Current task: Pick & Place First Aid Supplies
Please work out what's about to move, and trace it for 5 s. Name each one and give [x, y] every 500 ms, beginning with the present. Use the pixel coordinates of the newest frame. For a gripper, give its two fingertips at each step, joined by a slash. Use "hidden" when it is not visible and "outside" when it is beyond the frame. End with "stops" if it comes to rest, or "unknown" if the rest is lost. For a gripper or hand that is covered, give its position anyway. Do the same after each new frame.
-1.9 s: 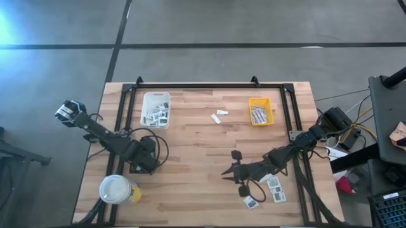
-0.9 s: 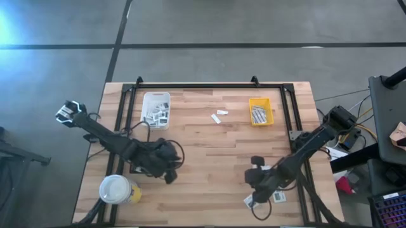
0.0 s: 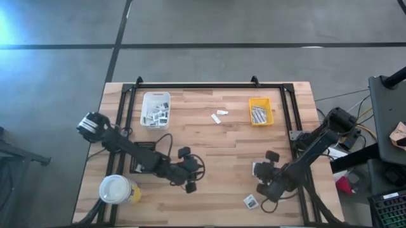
white square gauze packet: [261, 169] hidden hidden hidden [239, 169] [232, 169] [226, 171] stops
robot's left gripper: [204, 167]/[205, 171] [209, 166]/[210, 170] [209, 166]/[210, 170] [210, 163]/[211, 167] [214, 160]/[215, 164] [218, 166]/[219, 171] [217, 168]/[217, 172] [219, 169]/[219, 170] stops
robot's right gripper: [256, 171]/[257, 169] [252, 167]/[253, 166] [238, 167]/[238, 165] [228, 168]/[228, 166] [237, 167]/[238, 166] [237, 167]/[237, 167] [226, 168]/[226, 168] [226, 168]/[226, 168] [231, 178]/[231, 178] [231, 179]/[231, 178] [230, 182]/[230, 182]

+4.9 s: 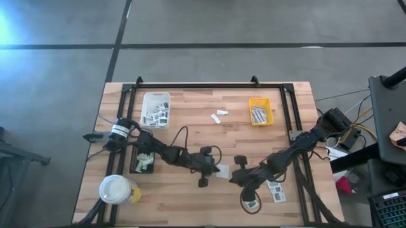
robot's left gripper: [220, 171]/[220, 171] [220, 172]/[220, 172] [219, 172]/[219, 172] [218, 172]/[218, 172] [218, 174]/[218, 174] [218, 174]/[218, 174] [218, 173]/[218, 173] [218, 173]/[218, 173] [216, 175]/[216, 175] [213, 174]/[213, 174] [212, 177]/[212, 177]
robot's right gripper: [230, 182]/[230, 182] [231, 181]/[231, 181] [237, 177]/[237, 177] [235, 175]/[235, 175] [234, 175]/[232, 172] [230, 173]/[227, 171] [228, 176]/[226, 174] [229, 178]/[226, 176] [229, 178]/[227, 175] [229, 178]/[227, 175] [226, 175]/[224, 173]

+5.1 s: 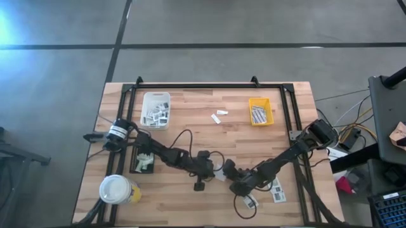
white square gauze packet: [219, 174] [221, 174] [220, 173] [222, 170] [226, 162] [232, 145] [237, 129] [243, 114] [249, 100] [254, 100] [258, 99]
robot's left gripper: [212, 177]/[212, 177] [214, 177]/[214, 177] [213, 174]/[213, 174] [209, 168]/[209, 168] [208, 167]/[208, 167] [208, 167]/[208, 167] [208, 158]/[208, 158] [212, 140]/[212, 140] [208, 125]/[208, 125] [202, 118]/[202, 118] [201, 120]/[201, 120]
robot's right gripper: [226, 175]/[224, 173] [224, 174]/[223, 172] [224, 173]/[224, 173] [225, 171]/[225, 171] [230, 164]/[230, 164] [238, 148]/[238, 148] [239, 134]/[239, 134] [245, 113]/[245, 113] [251, 102]/[251, 102] [257, 98]/[257, 98] [268, 93]/[268, 93]

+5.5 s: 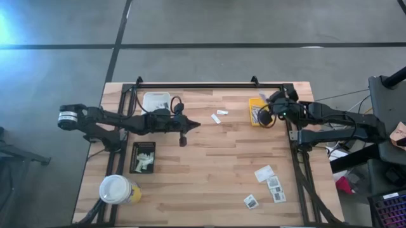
white square gauze packet: [263, 99] [261, 108] [260, 113] stops
robot's left gripper: [200, 124]/[200, 124] [201, 127]/[201, 127] [201, 130]/[201, 130] [201, 131]/[201, 131] [201, 131]/[201, 131] [201, 132]/[201, 132] [199, 133]/[199, 133] [197, 134]/[197, 134] stops
robot's right gripper: [267, 100]/[267, 100] [264, 112]/[264, 112] [260, 116]/[260, 116] [262, 116]/[262, 116] [262, 114]/[264, 113] [254, 105]/[257, 103] [242, 116]/[242, 115] [229, 115]/[229, 115] [221, 108]/[222, 107] [217, 116]/[220, 113] [215, 117]/[217, 115]

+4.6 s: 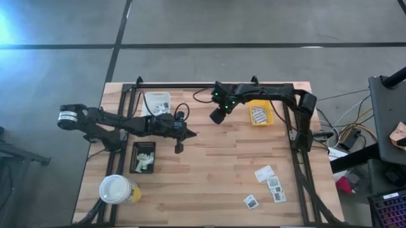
small white bandage packet: hidden hidden [216, 118] [216, 119] [217, 121] [217, 122] [217, 122] hidden hidden hidden [207, 144]
robot's left gripper: [196, 135]/[196, 135] [196, 135]/[196, 135] [196, 135]/[196, 135] [196, 135]/[196, 135] [196, 135]/[196, 135] [196, 135]/[196, 135] [196, 135]/[196, 135] [196, 135]/[196, 135] [196, 135]/[196, 136] [195, 146]/[194, 148] [199, 141]/[198, 144]
robot's right gripper: [217, 117]/[220, 115] [214, 116]/[216, 114] [213, 116]/[216, 114] [213, 119]/[215, 117] [214, 122]/[216, 121] [215, 123]/[215, 122] [216, 123]/[216, 123] [215, 124]/[215, 124] [215, 126]/[215, 126] [217, 138]/[217, 138] [212, 146]/[212, 146]

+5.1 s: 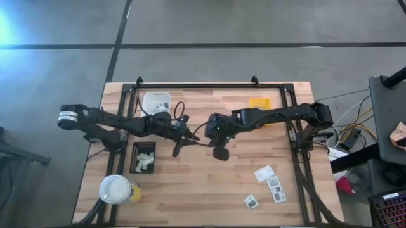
small white bandage packet: [207, 144] [203, 143] [201, 141] [199, 141] [198, 141] [193, 140] [188, 140] hidden hidden hidden hidden
robot's left gripper: [199, 140]/[199, 143] [200, 140]/[199, 143] [200, 138]/[200, 141] [200, 138]/[200, 140] [200, 139]/[200, 139] [196, 137]/[196, 138] [181, 138]/[181, 138] [154, 141]/[154, 141] [145, 151]/[145, 151] [145, 158]/[146, 158] [149, 156]/[151, 158]
robot's right gripper: [210, 146]/[210, 146] [206, 143]/[206, 143] [206, 142]/[206, 142] [203, 141]/[203, 141] [203, 141]/[203, 141] [218, 140]/[218, 136] [227, 145]/[227, 142] [234, 150]/[234, 149] [236, 148]/[236, 146] [246, 144]/[247, 142] [245, 141]/[245, 140]

